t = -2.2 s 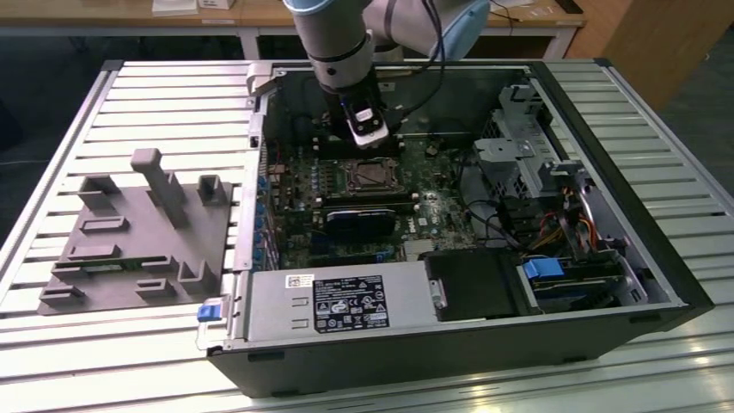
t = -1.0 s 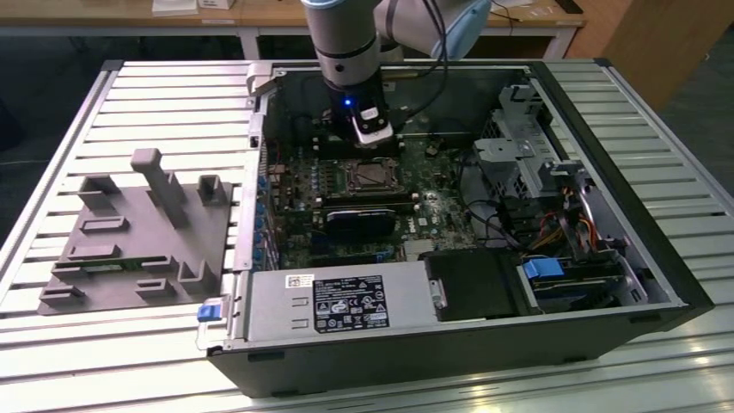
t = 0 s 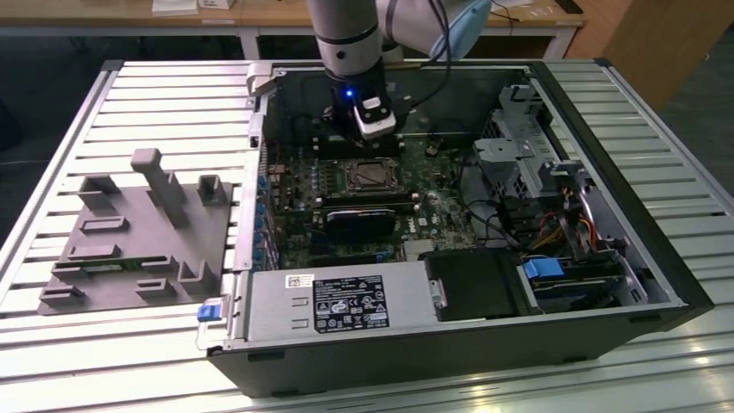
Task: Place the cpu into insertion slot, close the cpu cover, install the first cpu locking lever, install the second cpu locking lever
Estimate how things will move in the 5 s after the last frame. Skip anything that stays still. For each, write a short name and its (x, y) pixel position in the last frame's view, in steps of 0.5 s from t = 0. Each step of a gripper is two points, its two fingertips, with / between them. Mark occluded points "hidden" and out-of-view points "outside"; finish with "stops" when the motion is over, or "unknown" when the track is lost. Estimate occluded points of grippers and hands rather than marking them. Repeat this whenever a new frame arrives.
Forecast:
gripper: (371, 159)/(371, 159) (373, 162)/(373, 162) (374, 166)/(373, 166) (375, 171)/(374, 171) (375, 174)/(375, 174) (375, 170)/(375, 170) stops

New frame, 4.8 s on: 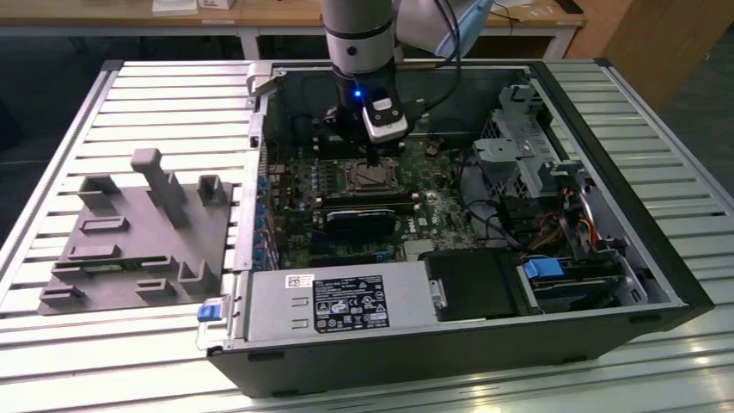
gripper: (374, 167)/(374, 167) (374, 168)/(374, 168) (375, 171)/(375, 171) (376, 174)/(375, 174) (376, 178)/(376, 178) (377, 181)/(377, 181) (377, 183)/(377, 183) (377, 184)/(377, 184) (373, 185)/(373, 185) stops

